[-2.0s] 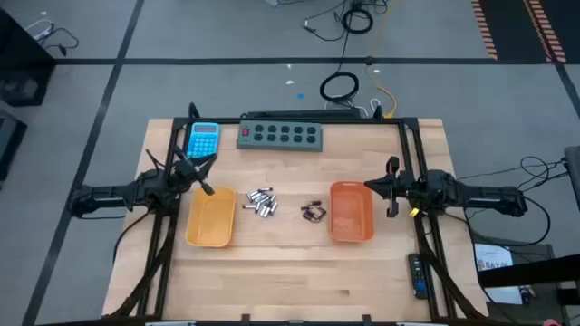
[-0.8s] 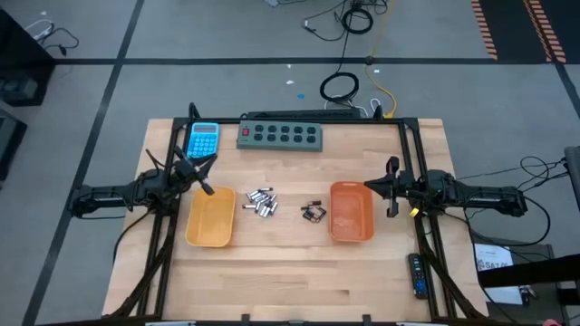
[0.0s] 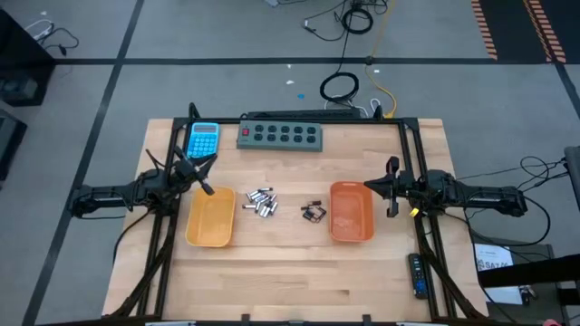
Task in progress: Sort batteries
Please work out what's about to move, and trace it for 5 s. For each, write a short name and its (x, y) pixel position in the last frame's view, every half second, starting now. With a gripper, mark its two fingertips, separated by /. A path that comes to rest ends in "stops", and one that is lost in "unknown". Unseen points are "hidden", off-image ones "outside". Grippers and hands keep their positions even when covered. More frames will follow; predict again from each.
robot's left gripper: (217, 155)/(218, 156) (217, 155)/(218, 156) (216, 154)/(217, 155) (213, 150)/(214, 151) (212, 149)/(213, 150) (211, 148)/(212, 149) (215, 152)/(215, 153) (220, 149)/(221, 150) (243, 149)/(245, 152) (248, 154)/(253, 162) (249, 157)/(253, 165)
robot's right gripper: (364, 183)/(364, 183) (368, 177)/(368, 177) (368, 171)/(368, 171) (370, 173)/(370, 173) (369, 175)/(369, 175) (356, 155)/(357, 153) (305, 159)/(306, 155) (301, 183)/(301, 179) (314, 201)/(313, 197) stops

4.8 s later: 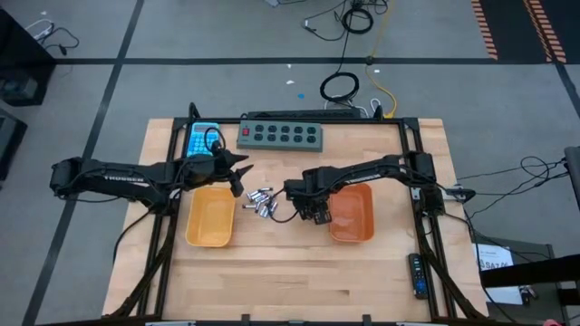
robot's right gripper: (315, 205)/(313, 197) (313, 205)/(312, 198) (311, 205)/(310, 198) (312, 206)/(310, 199) (310, 201)/(310, 200) (321, 180)/(321, 179) (345, 206)/(347, 193) (301, 216)/(301, 203) (306, 226)/(304, 215) (304, 214)/(306, 204) (305, 210)/(306, 205)

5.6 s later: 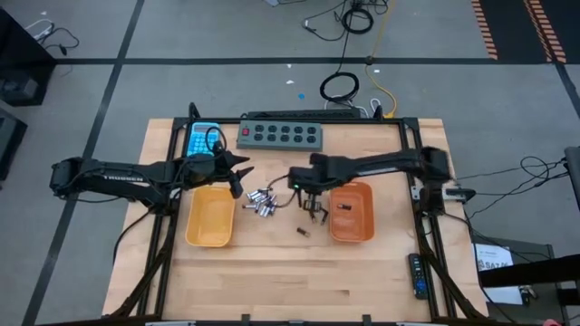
black and copper battery: (344, 206) (346, 214) (347, 222) (348, 230) (349, 235) stops
black and copper battery: (303, 232) (301, 235) (298, 239) stops
silver battery: (266, 189) hidden hidden hidden hidden hidden hidden hidden hidden hidden (217, 212)
robot's left gripper: (250, 159)/(254, 167) (259, 173)/(262, 181) (266, 181)/(268, 190) (267, 179)/(269, 191) (267, 181)/(268, 189) (270, 183)/(271, 191) (270, 187)/(270, 190) (272, 172)/(272, 172) (239, 200)/(239, 201) (221, 205)/(225, 211) (244, 199)/(247, 210)
robot's right gripper: (309, 186)/(309, 186) (340, 199)/(341, 196) (329, 200)/(334, 189) (304, 192)/(306, 182) (296, 192)/(298, 182) (296, 192)/(298, 183) (296, 191)/(298, 182) (298, 188)/(301, 179) (299, 191)/(301, 182) stops

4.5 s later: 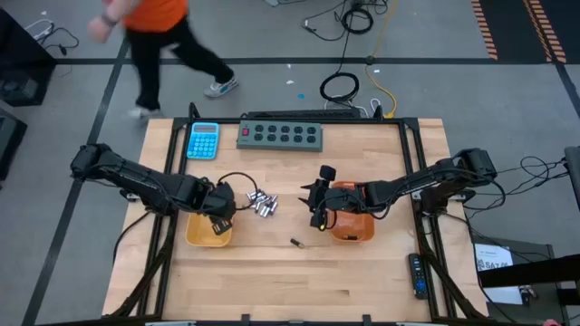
silver battery: (249, 206) hidden hidden hidden hidden hidden hidden hidden hidden (217, 199) (217, 198)
robot's left gripper: (221, 205)/(225, 211) (244, 199)/(247, 210) (246, 204)/(246, 213) (248, 205)/(248, 210) (249, 203)/(249, 204) (217, 211)/(218, 213) (214, 193)/(218, 207) (252, 194)/(256, 207) (271, 198)/(273, 209) (250, 191)/(253, 201) (248, 189)/(247, 199)

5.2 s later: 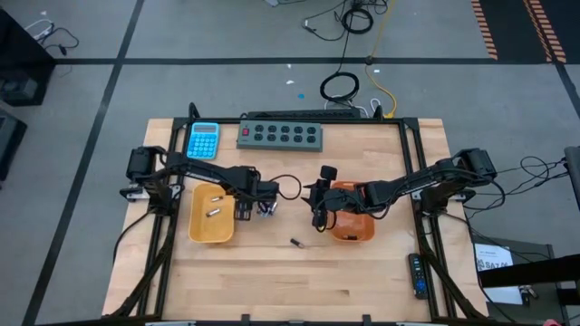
robot's left gripper: (247, 189)/(246, 200) (246, 192)/(244, 199) (247, 196)/(245, 204) (251, 206)/(250, 213) (250, 211)/(250, 211) (231, 210)/(231, 212) (234, 191)/(236, 203) (258, 179)/(260, 191) (258, 181)/(259, 191) (253, 184)/(254, 193) (253, 183)/(254, 192)

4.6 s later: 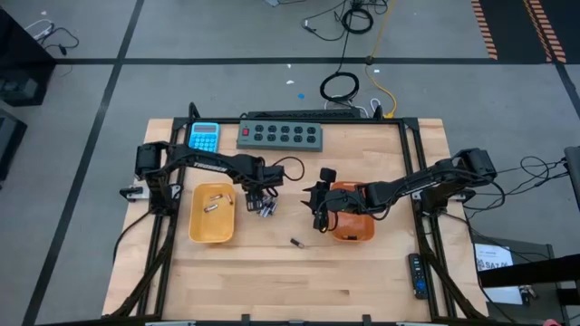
robot's left gripper: (253, 184)/(255, 193) (253, 184)/(254, 193) (253, 185)/(255, 194) (254, 185)/(256, 194) (253, 192)/(253, 195) (250, 191)/(250, 191) (237, 199)/(237, 200) (219, 196)/(220, 202) (258, 185)/(260, 196) (260, 185)/(262, 195) (257, 189)/(259, 198)

